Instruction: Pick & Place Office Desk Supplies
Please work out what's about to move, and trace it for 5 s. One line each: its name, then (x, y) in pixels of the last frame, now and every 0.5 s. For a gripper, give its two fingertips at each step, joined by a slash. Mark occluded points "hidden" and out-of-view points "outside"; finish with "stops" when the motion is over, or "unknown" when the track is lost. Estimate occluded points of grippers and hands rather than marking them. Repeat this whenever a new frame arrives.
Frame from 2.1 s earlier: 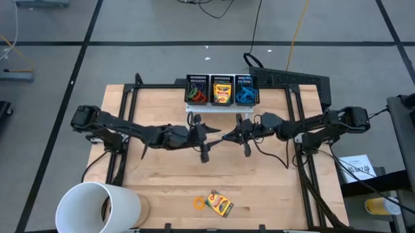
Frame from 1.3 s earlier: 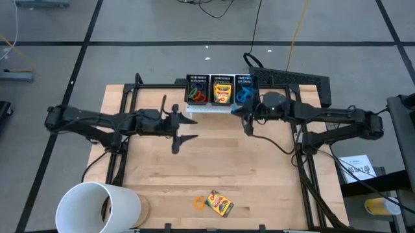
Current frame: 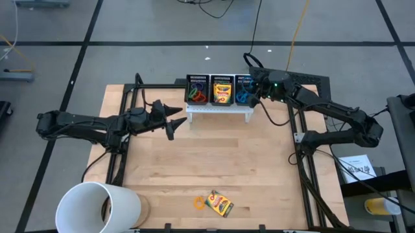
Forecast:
yellow crayon box: (219, 204) (219, 204) (219, 204) (219, 204) (219, 204) (219, 204) (219, 204) (219, 204) (221, 202) (224, 186) (227, 178)
robot's left gripper: (183, 109)/(187, 118) (183, 109)/(187, 118) (183, 109)/(187, 118) (183, 109)/(187, 117) (183, 109)/(187, 117) (198, 133)/(198, 143) (211, 167)/(209, 179) (222, 193)/(216, 205) (219, 200)/(214, 211) (222, 180)/(223, 192) (224, 175)/(225, 186)
robot's right gripper: (245, 88)/(249, 84) (243, 97)/(248, 91) (240, 100)/(244, 94) (236, 126)/(234, 119) (240, 155)/(234, 147) (241, 165)/(235, 157) (244, 167)/(238, 159) (243, 166)/(237, 158) (243, 165)/(237, 157) (245, 170)/(239, 163) (245, 173)/(242, 165)

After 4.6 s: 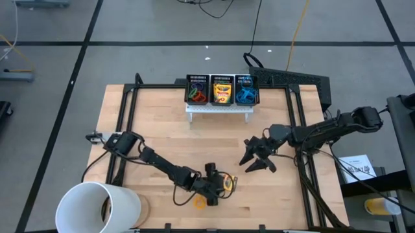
yellow crayon box: (224, 183) (228, 177) (228, 176) (228, 175) (228, 175) (228, 175) (228, 175) (230, 177) (234, 185) (244, 199) (253, 200)
robot's left gripper: (223, 179)/(223, 190) (224, 174)/(225, 185) (225, 173)/(226, 183) (225, 172)/(226, 183) (225, 172)/(226, 183) (225, 172)/(226, 183) (225, 173)/(226, 183) (228, 172)/(229, 183) (232, 167)/(233, 179) (237, 179)/(236, 190) (241, 186)/(238, 196)
robot's right gripper: (246, 171)/(240, 165) (246, 174)/(243, 166) (242, 181)/(239, 173) (237, 176)/(235, 168) (237, 179)/(235, 171) (241, 182)/(239, 177) (242, 180)/(242, 180) (239, 182)/(239, 182) (241, 187)/(241, 187) (248, 195)/(248, 195) (255, 196)/(255, 196)

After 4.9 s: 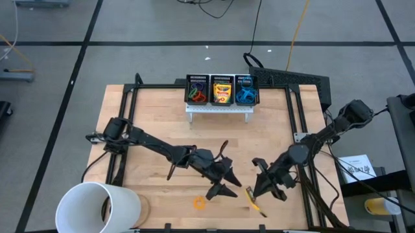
yellow crayon box: (254, 201) (246, 197) (244, 196) (243, 195) (241, 194) (243, 187) (242, 173) stops
robot's left gripper: (241, 187)/(236, 197) (244, 187)/(239, 198) (243, 191)/(237, 201) (242, 193)/(236, 204) (240, 196)/(239, 199) (239, 195)/(238, 197) (239, 175)/(239, 177) (239, 172)/(239, 174) stops
robot's right gripper: (255, 197)/(255, 197) (249, 188)/(249, 188) (244, 179)/(244, 179) (242, 176)/(242, 176) (240, 175)/(240, 175) (235, 160)/(234, 157) (247, 160)/(246, 153) (250, 171)/(248, 164) (252, 174)/(249, 167) (247, 174)/(245, 168) (248, 171)/(247, 168)

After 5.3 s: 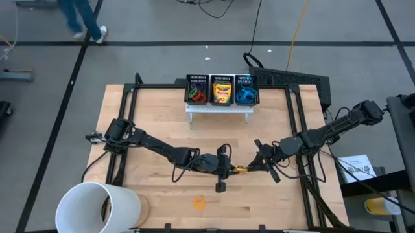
yellow crayon box: (242, 170) (241, 159) (241, 148) (240, 132) (236, 99) (231, 96) (226, 93) (224, 93) stops
robot's left gripper: (239, 170)/(239, 172) (239, 168)/(239, 172) (229, 159)/(229, 165) (215, 149)/(215, 155) (211, 136)/(211, 142) (199, 122)/(200, 128) (197, 117)/(198, 122) stops
robot's right gripper: (248, 170)/(247, 169) (247, 170)/(247, 170) (248, 164)/(248, 164) (248, 133)/(248, 133) (243, 98)/(243, 98) (233, 83)/(233, 83) (230, 90)/(230, 90) (230, 94)/(230, 94) (229, 92)/(229, 92) (227, 89)/(226, 85) (224, 81)/(225, 75)

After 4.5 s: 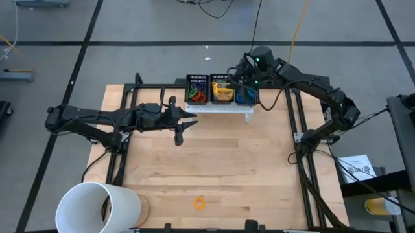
orange ring bundle: (199, 203) (199, 203) (199, 203) (199, 203) (199, 203) (200, 206) (201, 203) (202, 190) (201, 156) (195, 105) (196, 89)
robot's left gripper: (197, 115)/(198, 121) (197, 115)/(198, 121) (196, 124)/(197, 130) (199, 168)/(198, 173) (201, 188)/(200, 195) (200, 197)/(198, 208) (201, 194)/(199, 200) (204, 186)/(204, 188) (206, 156)/(206, 157) (197, 100)/(198, 101) (196, 82)/(197, 83)
robot's right gripper: (226, 88)/(226, 84) (223, 82)/(225, 76) (230, 102)/(230, 95) (236, 123)/(235, 116) (238, 135)/(238, 128) (243, 144)/(242, 138) (242, 143)/(241, 137) (243, 144)/(241, 137) (247, 144)/(246, 138) (252, 145)/(250, 139) (252, 145)/(250, 139)

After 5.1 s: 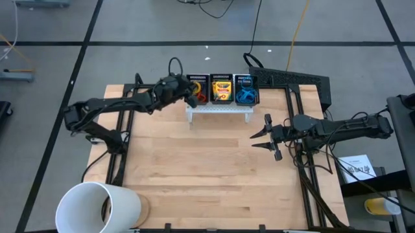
robot's left gripper: (196, 83)/(197, 84) (195, 84)/(200, 88) (191, 95)/(195, 102) (168, 112)/(169, 123) (161, 126)/(160, 137) (163, 128)/(162, 138) (164, 131)/(162, 142) stops
robot's right gripper: (252, 145)/(250, 139) (252, 145)/(250, 139) (253, 145)/(251, 139) (260, 131)/(261, 125) (262, 129)/(263, 123) (265, 129)/(266, 123) (259, 131)/(260, 126) (257, 134)/(257, 129) stops

